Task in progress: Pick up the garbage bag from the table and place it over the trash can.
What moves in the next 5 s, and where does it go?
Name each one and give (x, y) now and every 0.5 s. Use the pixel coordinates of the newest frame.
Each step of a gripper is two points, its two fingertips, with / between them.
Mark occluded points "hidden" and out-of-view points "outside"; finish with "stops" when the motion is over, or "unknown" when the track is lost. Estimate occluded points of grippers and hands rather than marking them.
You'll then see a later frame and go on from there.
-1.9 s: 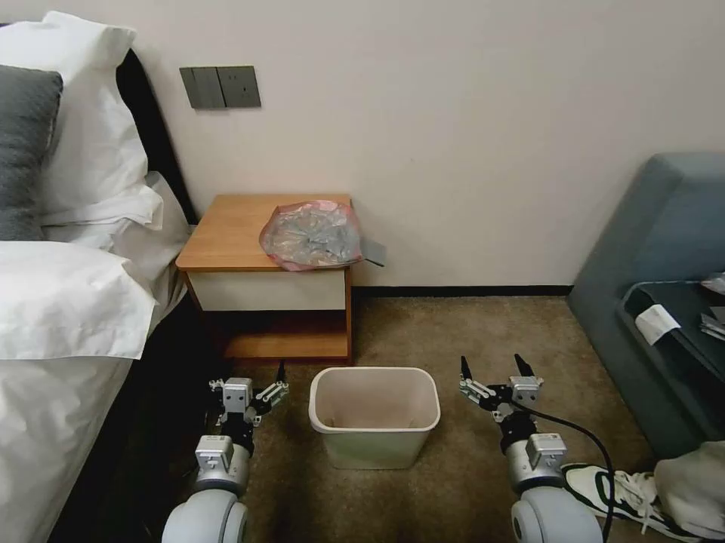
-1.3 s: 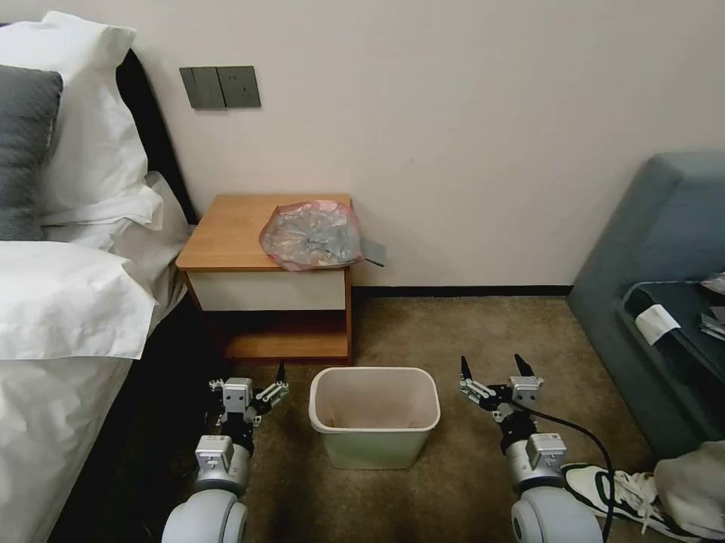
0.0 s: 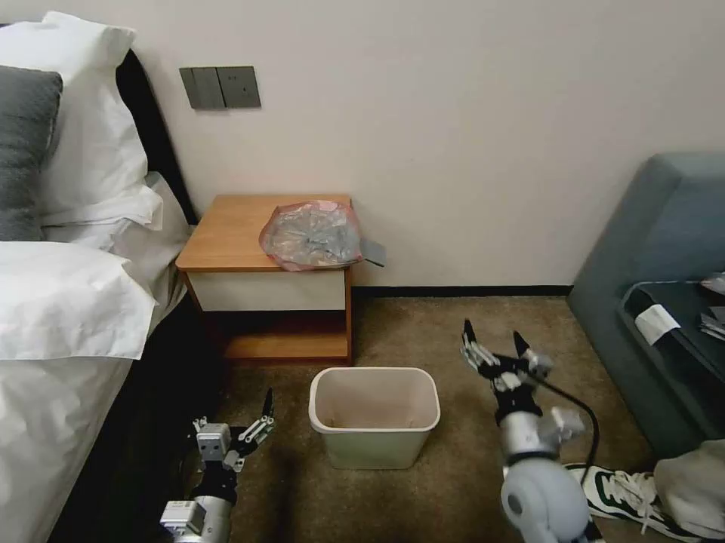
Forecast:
gray garbage bag with red rim: (314, 235) (314, 235) (314, 235) (314, 235) (314, 236) (313, 236) (308, 241) (297, 254) (292, 285) (300, 341) (311, 395)
robot's left gripper: (218, 389)/(270, 388) (195, 398)/(249, 390) (200, 408)/(252, 399) (197, 420)/(249, 409) (198, 426)/(250, 415) (202, 427)/(254, 415) (200, 427)/(252, 415) (196, 426)/(248, 413) (184, 425)/(237, 410) stops
robot's right gripper: (508, 329)/(464, 316) (430, 294)/(414, 268) (397, 279)/(385, 251) (375, 268)/(366, 239) (377, 262)/(368, 234) (374, 251)/(369, 236) (372, 244)/(372, 243) (367, 238)/(367, 238) (364, 260)/(364, 260) (363, 320)/(363, 320) (381, 372)/(381, 372)

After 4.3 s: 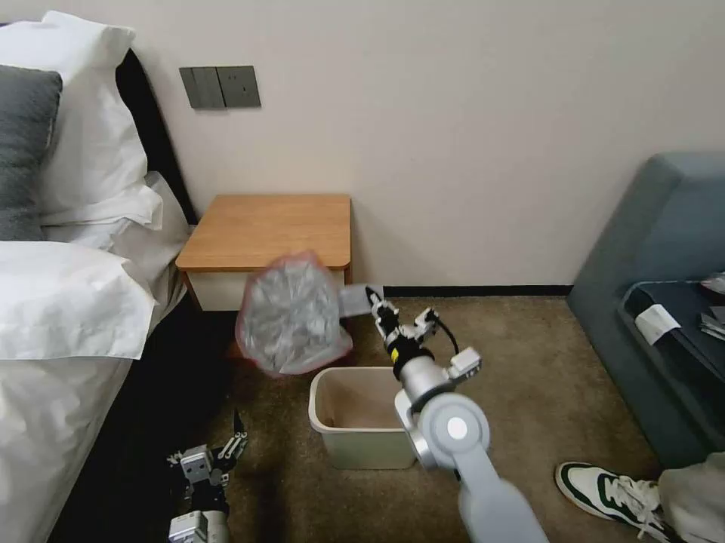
gray garbage bag with red rim: (294, 315) (308, 381) (311, 395) (323, 389) (327, 389) (328, 391) (329, 392) (334, 393) stops
robot's left gripper: (185, 424)/(237, 409) (181, 426)/(234, 409) (186, 422)/(238, 406) (180, 404)/(234, 389) (233, 345)/(280, 340) (257, 343)/(311, 354) (264, 354)/(312, 361) (278, 371)/(324, 377) (281, 376)/(327, 379) (285, 376)/(330, 376) (286, 389)/(330, 388)
robot's right gripper: (365, 290)/(365, 290) (375, 368)/(375, 368) (382, 376)/(381, 374) (422, 386)/(408, 368) (461, 379)/(435, 350) (462, 378)/(436, 346) (497, 360)/(465, 328) (518, 318)/(468, 302) (509, 325)/(461, 309) (502, 330)/(453, 315) (502, 339)/(454, 324)

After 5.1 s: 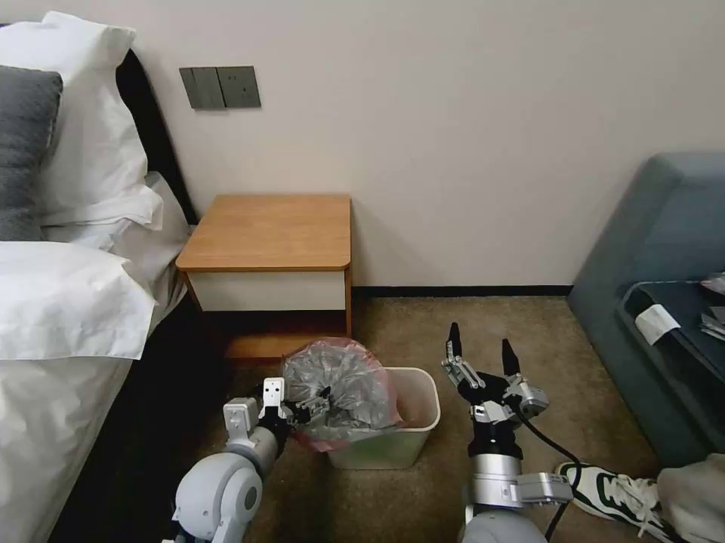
gray garbage bag with red rim: (339, 393) (340, 391) (343, 395) (324, 381) (309, 368) (300, 358) (302, 357) (303, 356) stops
pale green trash can: (374, 416) (374, 416) (376, 424) (358, 395) (347, 376) (340, 364) stops
robot's left gripper: (287, 387)/(331, 385) (297, 388)/(328, 388) (314, 391)/(320, 391) (304, 381)/(308, 381) (282, 345)/(286, 345) (276, 340)/(280, 340) stops
robot's right gripper: (502, 341)/(454, 326) (503, 343)/(454, 327) (505, 341)/(456, 326) (493, 337)/(443, 324) (407, 336)/(362, 341) (361, 351)/(315, 352) (359, 344)/(315, 345) (353, 338)/(313, 340) (336, 338)/(317, 339) (325, 338)/(325, 338) (317, 329)/(317, 329)

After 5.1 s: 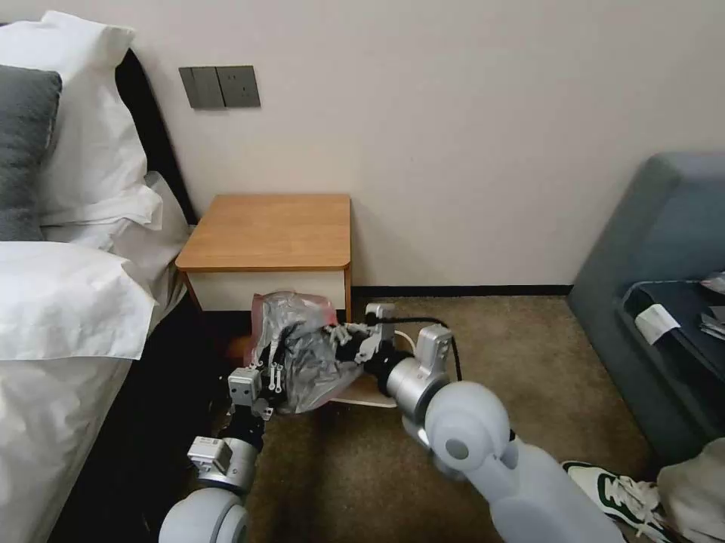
gray garbage bag with red rim: (300, 351) (313, 339) (331, 336) (336, 334) (336, 334) (335, 333) (333, 333) (339, 332) (342, 331) stops
pale green trash can: (343, 361) (340, 357) (341, 349) (339, 341) (334, 338) (332, 338) (331, 337) (334, 335) (337, 335) stops
robot's left gripper: (279, 336)/(283, 336) (275, 331)/(279, 331) (274, 327)/(278, 327) (269, 324)/(273, 324) (265, 329)/(268, 328) (256, 331)/(260, 330) (260, 330)/(264, 330) (267, 327)/(271, 326) (270, 326)/(274, 325) stops
robot's right gripper: (321, 317)/(321, 317) (358, 292)/(358, 292) (398, 295)/(397, 295) (424, 307)/(422, 308) (452, 320)/(427, 330) (467, 314)/(414, 327) (414, 303)/(386, 365) (415, 304)/(399, 361) (407, 304)/(395, 360) (385, 327)/(381, 360) (385, 348)/(385, 350)

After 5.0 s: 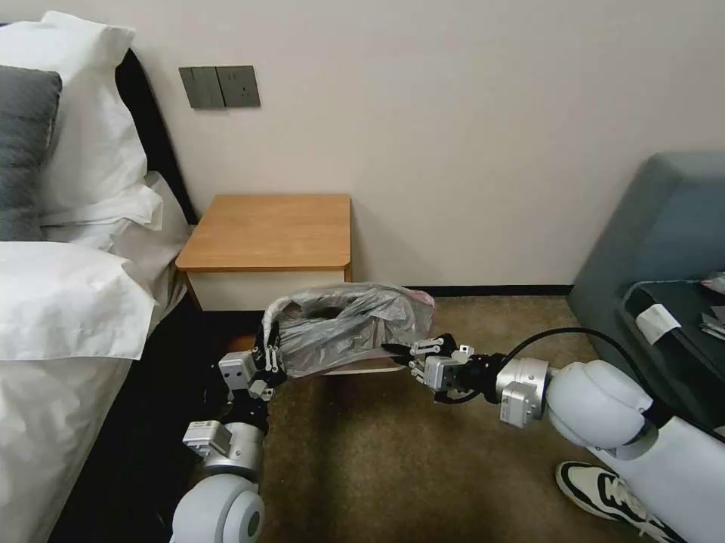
gray garbage bag with red rim: (343, 327) (343, 325) (346, 330) (349, 326) (348, 325) (347, 324) (347, 324) (347, 323) (349, 319) stops
pale green trash can: (339, 331) (339, 328) (339, 325) (343, 324) (343, 323) (343, 322) (342, 322) (342, 320) (344, 317) stops
robot's left gripper: (271, 320)/(275, 320) (272, 317)/(277, 316) (270, 315)/(274, 314) (272, 320)/(275, 319) (275, 326)/(279, 324) (265, 334)/(268, 332) (272, 326)/(275, 324) (276, 335)/(278, 333) (278, 331)/(280, 329) stops
robot's right gripper: (385, 348)/(385, 350) (368, 357)/(368, 358) (383, 393)/(383, 393) (398, 380)/(398, 380) (393, 364)/(391, 380) (374, 320)/(349, 374) (427, 278)/(395, 268) (434, 275)/(408, 263) (433, 290)/(409, 279) (423, 288)/(403, 281) (427, 285)/(405, 279)

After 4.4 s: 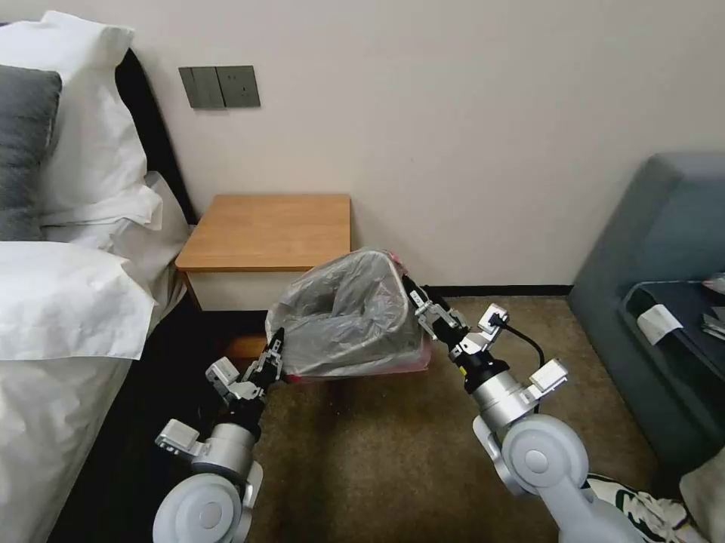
gray garbage bag with red rim: (351, 318) (351, 315) (351, 311) (354, 311) (359, 308) (364, 308) (367, 304) (356, 317) (344, 341) (339, 351) (338, 350)
pale green trash can: (346, 316) (346, 313) (346, 310) (349, 309) (356, 307) (360, 308) (364, 305) (353, 318) (342, 343) (339, 352) (338, 351)
robot's left gripper: (280, 330)/(281, 328) (279, 326)/(281, 324) (280, 325)/(282, 323) (283, 325)/(285, 323) (292, 326)/(294, 324) (296, 320)/(298, 318) (296, 316)/(298, 314) (291, 320)/(293, 318) (278, 336)/(281, 335) (279, 329)/(283, 329) (281, 327)/(286, 327)
robot's right gripper: (425, 289)/(404, 281) (425, 288)/(403, 281) (422, 282)/(408, 276) (413, 279)/(411, 278) (419, 271)/(419, 271) (430, 278)/(430, 278) (442, 287)/(442, 287) (455, 293)/(441, 296) (477, 265)/(429, 285) (395, 283)/(376, 317) (348, 335)/(346, 339)

